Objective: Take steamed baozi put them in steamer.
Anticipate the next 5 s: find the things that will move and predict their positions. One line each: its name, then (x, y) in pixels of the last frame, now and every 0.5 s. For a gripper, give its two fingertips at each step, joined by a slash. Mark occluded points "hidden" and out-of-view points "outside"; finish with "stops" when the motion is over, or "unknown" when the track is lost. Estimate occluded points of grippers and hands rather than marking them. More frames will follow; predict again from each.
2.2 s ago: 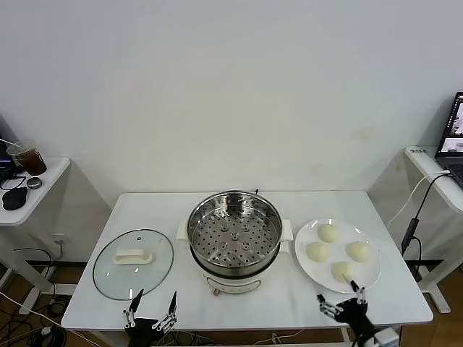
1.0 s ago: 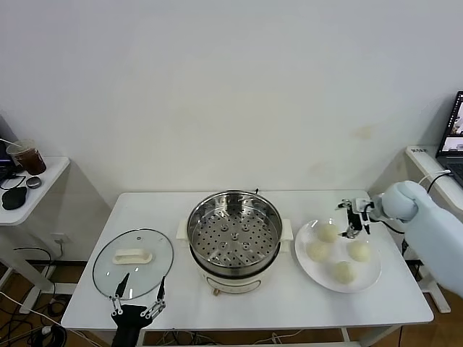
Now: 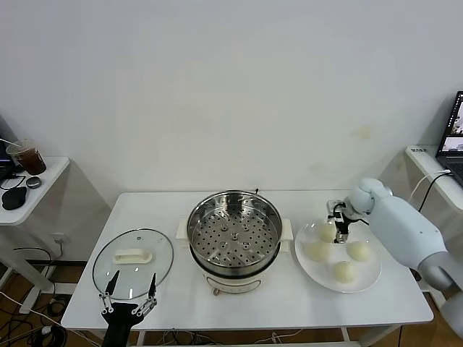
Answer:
white baozi: (328, 233) (328, 232) (328, 222) (317, 192) (257, 192) (238, 204) (232, 215) stops
robot's left gripper: (117, 270)/(152, 273) (116, 269)/(152, 272) (116, 267)/(152, 270) (114, 262)/(151, 266) (104, 263)/(141, 265) (101, 262)/(139, 263) (101, 261)/(139, 262) (100, 258)/(138, 259) (101, 252)/(139, 255) (99, 252)/(138, 255) (96, 254)/(135, 256)
robot's right gripper: (328, 225)/(332, 242) (328, 227)/(331, 240) (329, 215)/(332, 226) (295, 171)/(301, 184) (233, 196)/(244, 206) (225, 215)/(239, 220) (225, 213)/(241, 217) (226, 200)/(250, 213) (289, 194)/(303, 219) (327, 221)/(336, 246) (322, 238)/(330, 262)

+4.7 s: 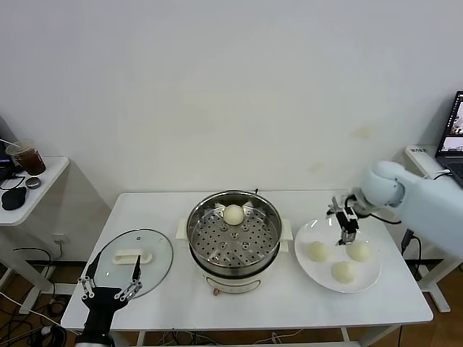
white baozi: (318, 252) (318, 252) (318, 252) (315, 241) (312, 205) (252, 200) (213, 223) (211, 227) (208, 230) stops
robot's left gripper: (98, 253)/(136, 255) (95, 254)/(134, 257) (94, 254)/(133, 256) (95, 252)/(134, 254) (100, 248)/(138, 251) (92, 250)/(130, 252) (88, 251)/(127, 252) (87, 249)/(126, 251) (90, 247)/(128, 249) (91, 250)/(129, 253) (87, 253)/(126, 256)
robot's right gripper: (328, 230)/(336, 255) (318, 240)/(326, 264) (314, 242)/(319, 261) (319, 235)/(322, 250) (296, 191)/(298, 208) (239, 203)/(241, 220) (211, 220)/(212, 237) (210, 214)/(211, 240) (269, 207)/(276, 234) (338, 240)/(349, 267) (353, 258)/(364, 285)

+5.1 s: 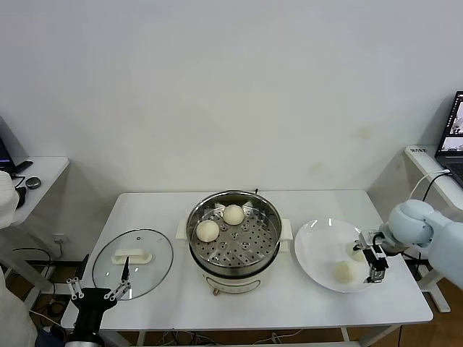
white baozi: (344, 272) (344, 272) (342, 267) (340, 240) (296, 232) (243, 230) (232, 247) (232, 251) stops
robot's left gripper: (86, 254)/(125, 256) (85, 254)/(124, 256) (81, 254)/(121, 256) (83, 247)/(123, 249) (78, 245)/(119, 247) (69, 245)/(111, 246) (68, 246)/(110, 247) (68, 246)/(110, 247) (71, 241)/(113, 242) (79, 240)/(119, 242) (78, 245)/(118, 247)
robot's right gripper: (353, 259)/(363, 286) (342, 260)/(350, 286) (338, 262)/(343, 279) (336, 230)/(340, 244) (271, 195)/(280, 209) (226, 228)/(241, 236) (225, 252)/(241, 256) (219, 245)/(246, 252) (260, 200)/(280, 222) (333, 210)/(344, 236) (359, 230)/(368, 254)

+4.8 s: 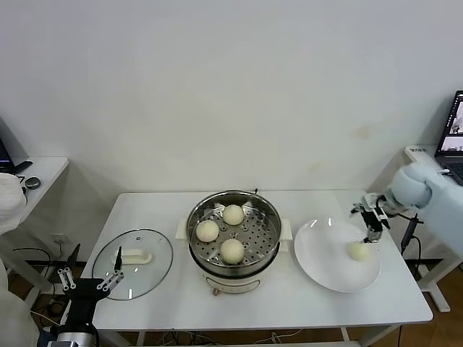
white baozi: (359, 251) (359, 251) (358, 250) (356, 239) (321, 210) (274, 198) (259, 216) (250, 228) stops
robot's left gripper: (77, 244)/(118, 246) (78, 246)/(118, 248) (78, 246)/(118, 248) (78, 244)/(118, 246) (88, 239)/(127, 242) (87, 238)/(126, 241) (85, 239)/(124, 242) (83, 239)/(123, 242) (80, 235)/(121, 238) (83, 238)/(123, 240) (89, 240)/(128, 243)
robot's right gripper: (355, 222)/(364, 247) (359, 236)/(367, 260) (356, 243)/(362, 263) (358, 238)/(361, 251) (316, 191)/(319, 205) (256, 201)/(258, 216) (252, 223)/(254, 237) (252, 220)/(254, 242) (258, 202)/(257, 229) (273, 185)/(259, 211) (305, 185)/(278, 204)

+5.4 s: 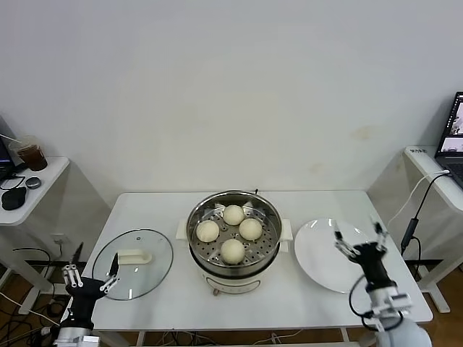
glass lid with cream handle: (133, 264) (133, 264) (133, 264) (130, 262) (127, 260) (121, 258) (114, 252) (145, 232) (198, 224) (228, 224) (233, 227)
robot's left gripper: (82, 242)/(116, 251) (119, 250)/(127, 266) (130, 241)/(132, 257) (132, 234)/(133, 248) (132, 236)/(132, 240) (121, 233)/(122, 235) (102, 225)/(104, 227) (132, 202)/(133, 204) (195, 193)/(196, 195) (226, 193)/(227, 195) (231, 198)/(231, 200)
robot's right gripper: (369, 213)/(335, 219) (401, 243)/(366, 243) (408, 255)/(372, 254) (406, 259)/(370, 258) (402, 260)/(366, 260) (392, 261)/(357, 262) (376, 263)/(343, 266) (360, 265)/(328, 270) (355, 264)/(323, 268) (352, 263)/(321, 268) (349, 264)/(318, 269)

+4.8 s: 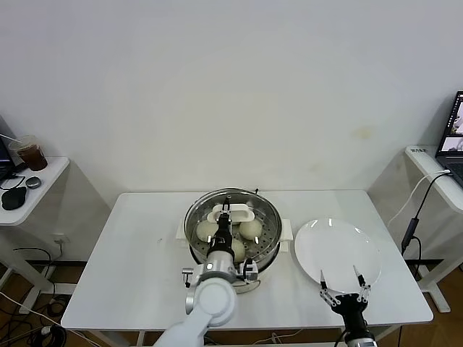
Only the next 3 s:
robot's left gripper: (229, 196)/(229, 199) (232, 199)/(232, 202) (233, 201)/(233, 204) (221, 202)/(227, 216) (162, 243)/(194, 258) (128, 287)/(163, 289) (113, 305)/(148, 302)
robot's right gripper: (351, 264)/(319, 268) (348, 264)/(317, 269) (345, 265)/(314, 270) (347, 266)/(316, 271) (341, 269)/(311, 275) (327, 285)/(297, 294) (319, 291)/(289, 300)

